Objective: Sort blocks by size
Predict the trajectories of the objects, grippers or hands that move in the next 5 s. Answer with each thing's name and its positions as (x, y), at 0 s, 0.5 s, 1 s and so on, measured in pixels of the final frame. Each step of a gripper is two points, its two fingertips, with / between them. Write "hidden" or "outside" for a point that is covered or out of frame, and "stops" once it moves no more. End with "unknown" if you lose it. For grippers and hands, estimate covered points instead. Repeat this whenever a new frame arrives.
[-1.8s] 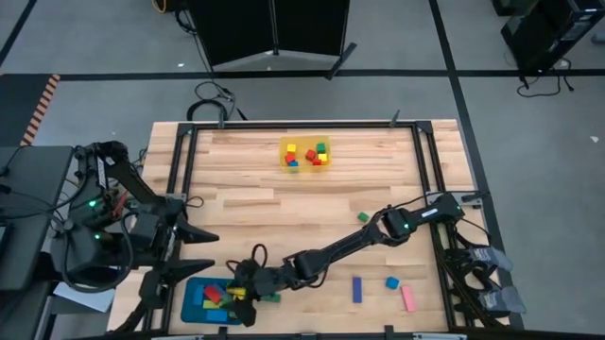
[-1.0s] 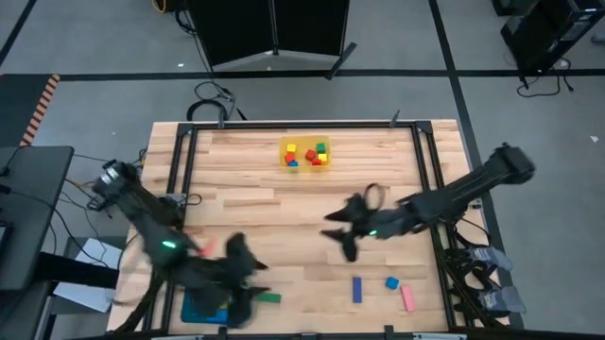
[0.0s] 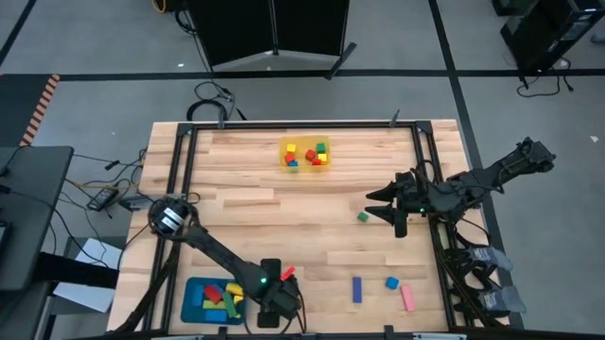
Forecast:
robot's left gripper: (275, 285)/(274, 306) (269, 288)/(269, 295) (275, 264)/(276, 272) (218, 289)/(216, 297) (214, 293)/(214, 320) (259, 281)/(262, 299) (303, 255)/(306, 270) (304, 255)/(308, 270) (306, 252)/(312, 265) stops
robot's right gripper: (365, 209)/(366, 197) (365, 208)/(366, 197) (359, 227)/(360, 215) (342, 256)/(343, 244) (341, 260)/(342, 248) (363, 261)/(368, 250) (365, 231)/(371, 218) (372, 233)/(369, 219) (371, 227)/(364, 214) (367, 226)/(359, 214) (364, 225)/(353, 210)

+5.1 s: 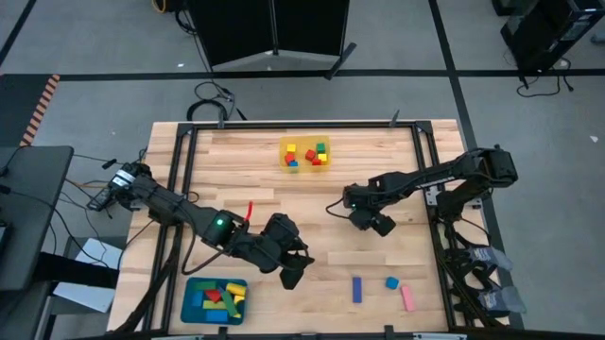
small green cube: hidden hidden hidden hidden hidden (313, 132) (310, 153) stops
small red cube: (310, 155) (310, 155) (310, 155) (310, 155) (310, 155) (310, 155) (299, 149) stops
robot's left gripper: (308, 247)/(314, 260) (308, 245)/(314, 258) (308, 245)/(314, 258) (307, 245)/(313, 258) (312, 241)/(318, 254) (312, 241)/(318, 255) (311, 241)/(317, 254) (319, 255)/(322, 269) (349, 270)/(344, 286) (368, 284)/(359, 297) (364, 285)/(352, 295)
robot's right gripper: (366, 225)/(353, 210) (369, 226)/(353, 215) (367, 225)/(355, 218) (361, 225)/(354, 220) (311, 188)/(308, 179) (309, 135)/(311, 122) (316, 129)/(322, 114) (375, 150)/(378, 139) (370, 199)/(370, 188) (367, 204)/(365, 194) (368, 204)/(365, 195)

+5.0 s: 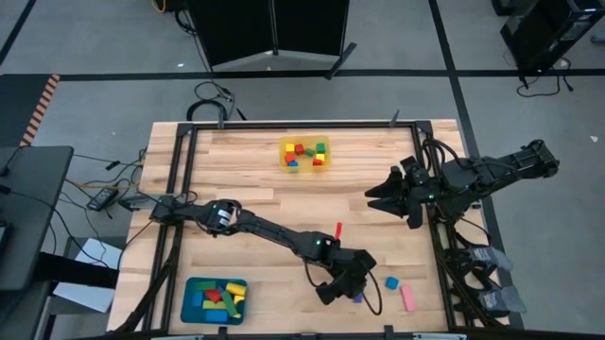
long dark blue block: (356, 289) (356, 289) (361, 290) (366, 292) (364, 293) (368, 290) (387, 240) (356, 230) (291, 264) (220, 303) hidden
robot's left gripper: (364, 285)/(352, 295) (364, 279)/(353, 288) (361, 283)/(349, 291) (368, 286)/(358, 296) (365, 284)/(356, 295) (364, 284)/(360, 290) (383, 239)/(383, 246) (355, 227)/(355, 234) (288, 259)/(288, 267) (208, 305)/(208, 312) (202, 296)/(208, 317)
robot's right gripper: (368, 204)/(365, 195) (368, 204)/(365, 195) (367, 203)/(365, 194) (367, 204)/(365, 194) (367, 204)/(365, 195) (367, 204)/(365, 194) (393, 180)/(384, 168) (391, 184)/(383, 171) (380, 192)/(374, 179) (362, 212)/(358, 200) (359, 249)/(359, 236)

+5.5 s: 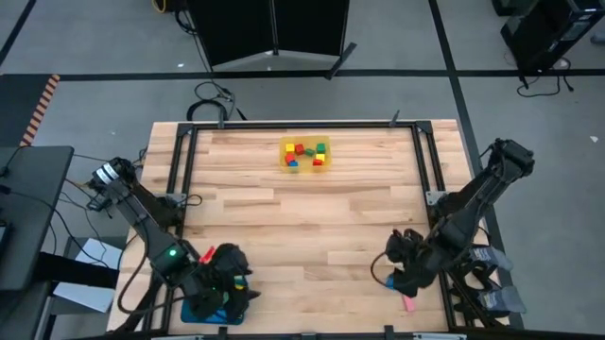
small blue cube: (391, 282) hidden hidden hidden (337, 218) (316, 182) (304, 160) stops
robot's left gripper: (251, 274)/(259, 295) (288, 251)/(292, 276) (274, 229)/(275, 256) (269, 238)/(268, 267) (265, 238)/(265, 267) (267, 225)/(270, 252) (287, 223)/(294, 243) (350, 250)/(347, 269) (392, 272)/(382, 291) (392, 270)/(387, 284) (370, 260)/(370, 261)
robot's right gripper: (390, 277)/(393, 262) (392, 293)/(397, 272) (387, 299)/(392, 279) (387, 291)/(389, 282) (337, 227)/(339, 219) (302, 140)/(307, 134) (319, 115)/(326, 102) (374, 157)/(376, 141) (370, 172)/(372, 158) (384, 215)/(388, 201) (406, 270)/(411, 259)

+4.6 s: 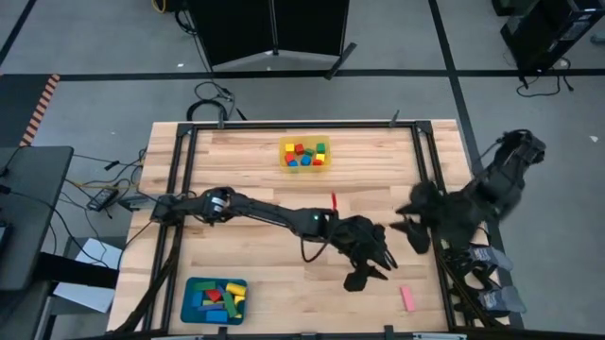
long pink block: (407, 298) (407, 298) hidden hidden hidden hidden (295, 280) (256, 289) (217, 298) (216, 311) (214, 310)
robot's left gripper: (389, 269)/(386, 279) (368, 252)/(368, 253) (325, 204)/(325, 206) (274, 192)/(274, 195) (254, 209)/(254, 212) (242, 229)/(241, 232) (195, 213)/(195, 216) (186, 213)/(186, 217) (178, 219)/(177, 222) (179, 222)/(179, 225) (196, 233)/(196, 233)
robot's right gripper: (390, 225)/(395, 211) (409, 280)/(416, 270) (399, 306)/(414, 293) (393, 305)/(409, 295) (401, 302)/(407, 297) (368, 302)/(372, 296) (287, 258)/(289, 252) (241, 265)/(243, 260) (212, 298)/(214, 292) (211, 305)/(217, 288) (216, 278)/(217, 276)

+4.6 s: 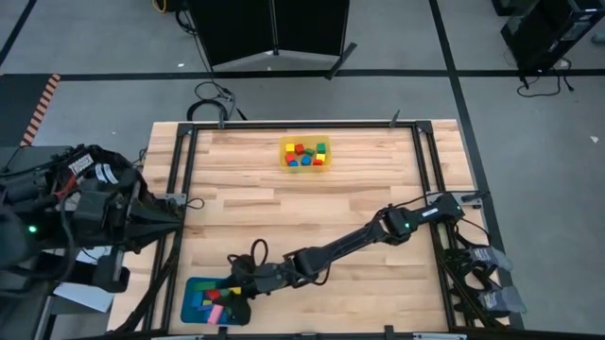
long pink block: (216, 314) (214, 309) (212, 305) stops
robot's left gripper: (181, 224)/(181, 227) (199, 233)/(199, 233) (252, 239)/(252, 240) (247, 199)/(247, 199) (244, 210)/(244, 210) (239, 213)/(239, 213) (233, 210)/(233, 210) stops
robot's right gripper: (211, 303)/(215, 287) (220, 269)/(221, 268) (292, 225)/(292, 225) (358, 202)/(358, 202) (366, 206)/(366, 206) (369, 211)/(369, 211) (380, 210)/(380, 210) stops

